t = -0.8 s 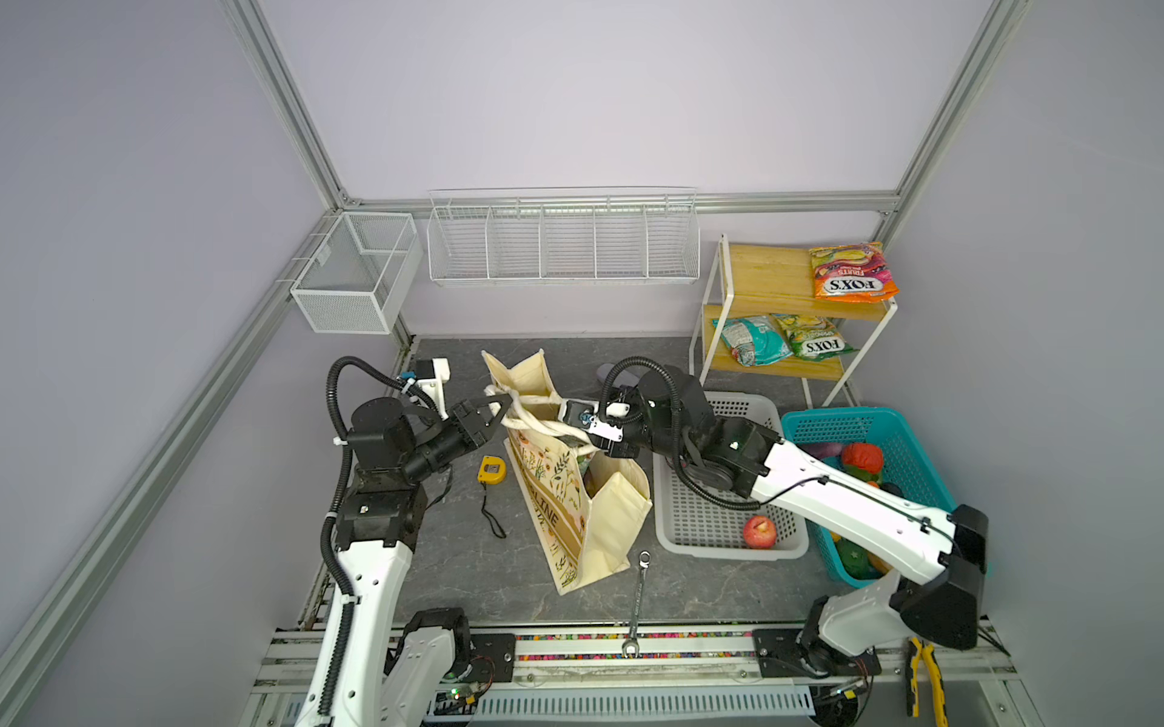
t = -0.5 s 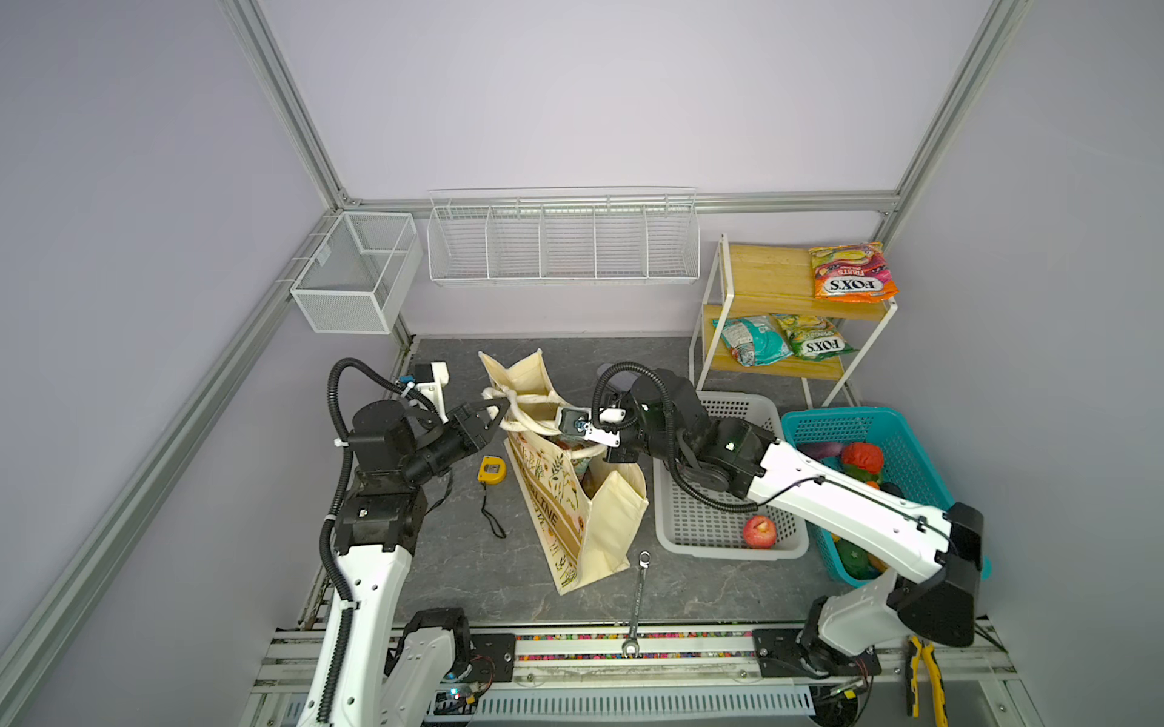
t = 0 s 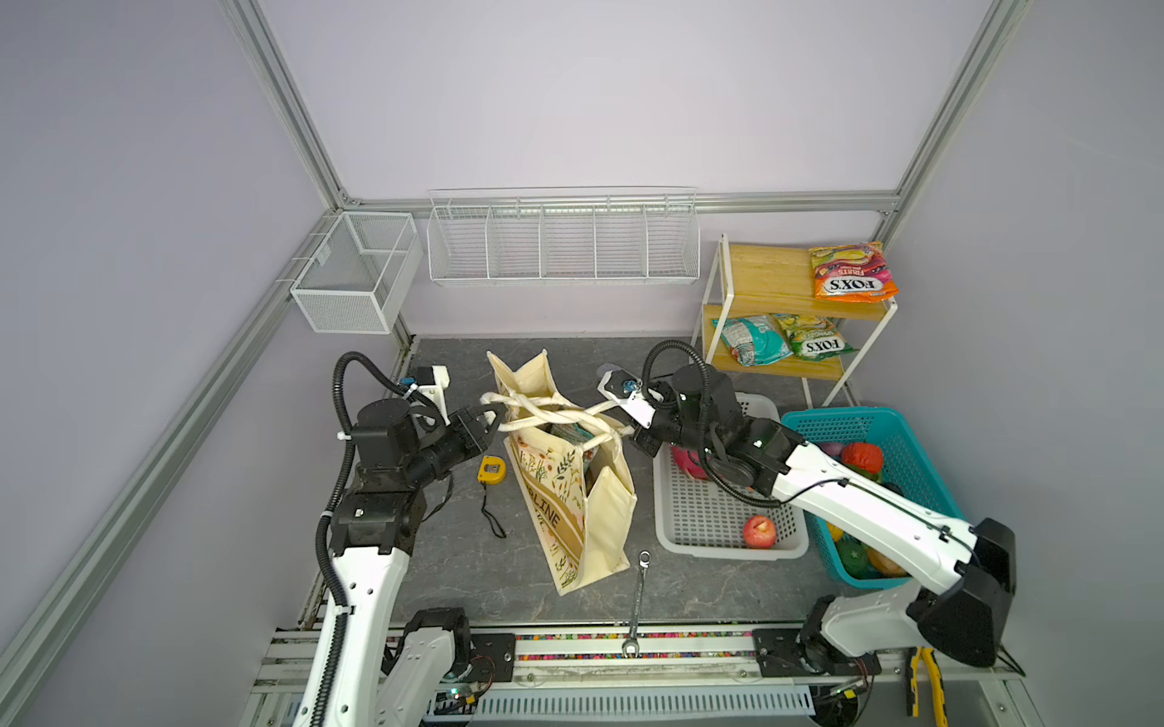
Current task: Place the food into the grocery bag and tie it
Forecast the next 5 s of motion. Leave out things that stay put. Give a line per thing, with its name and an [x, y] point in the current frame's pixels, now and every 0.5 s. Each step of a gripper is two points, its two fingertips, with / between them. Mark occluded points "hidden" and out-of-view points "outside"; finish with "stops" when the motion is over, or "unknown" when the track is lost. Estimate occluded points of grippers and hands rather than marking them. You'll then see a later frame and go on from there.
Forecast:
robot's left gripper: [498, 409]/[500, 408] [487, 411]/[489, 410] [473, 417]/[474, 416] [476, 416]/[478, 415] [482, 415]/[483, 414] [485, 420]/[486, 419] [496, 433]/[504, 427] [512, 447]/[514, 446] [499, 441]/[502, 440] [486, 431]/[489, 429] [491, 433]/[494, 432]
robot's right gripper: [611, 406]/[613, 402] [647, 406]/[650, 403] [659, 412]/[662, 411] [666, 417]/[669, 415] [667, 420]/[670, 419] [661, 421]/[663, 419] [653, 421]/[656, 418] [646, 420]/[651, 415] [640, 411]/[643, 408] [648, 418]/[650, 416] [647, 423]/[650, 420]

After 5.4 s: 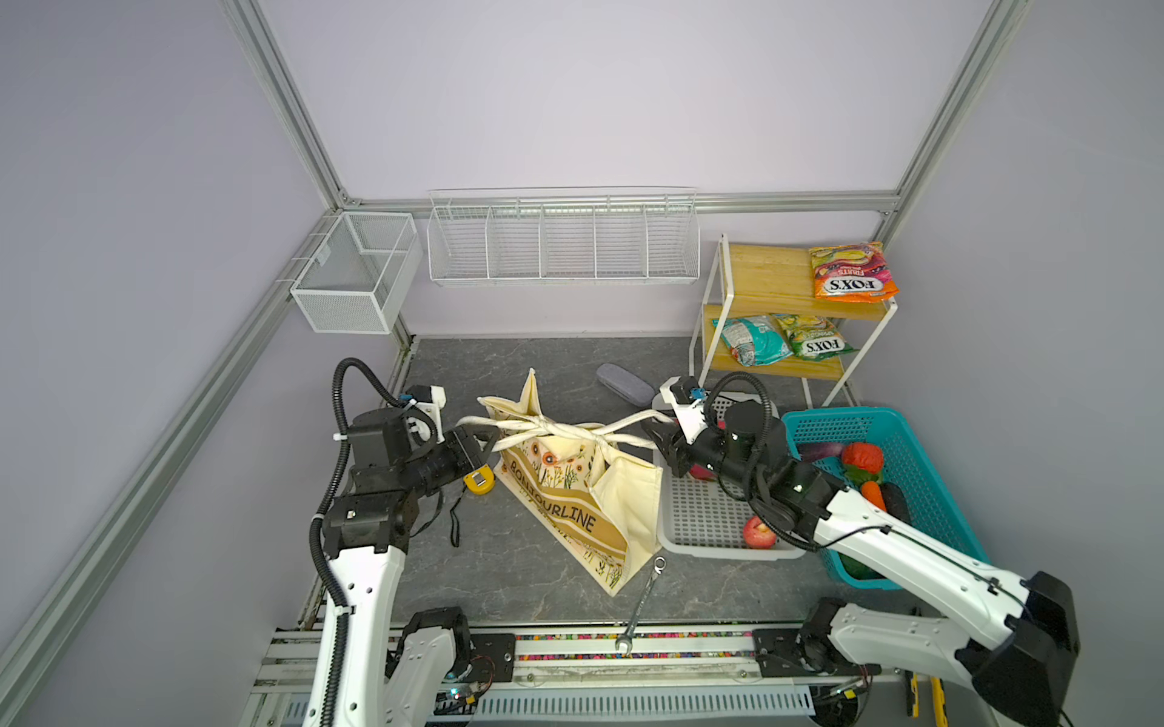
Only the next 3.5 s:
robot's left gripper: [487, 437]/[497, 431] [478, 446]/[509, 434] [429, 458]/[474, 444] [371, 474]/[421, 447] [375, 493]/[411, 463] [381, 493]/[425, 460] [398, 479]/[443, 452] [412, 439]/[457, 419]
robot's right gripper: [640, 424]/[651, 415] [629, 443]/[659, 410] [670, 442]/[703, 405] [733, 430]/[781, 417] [762, 443]/[807, 442] [761, 426]/[804, 428] [771, 414]/[813, 419] [769, 413]/[811, 417]

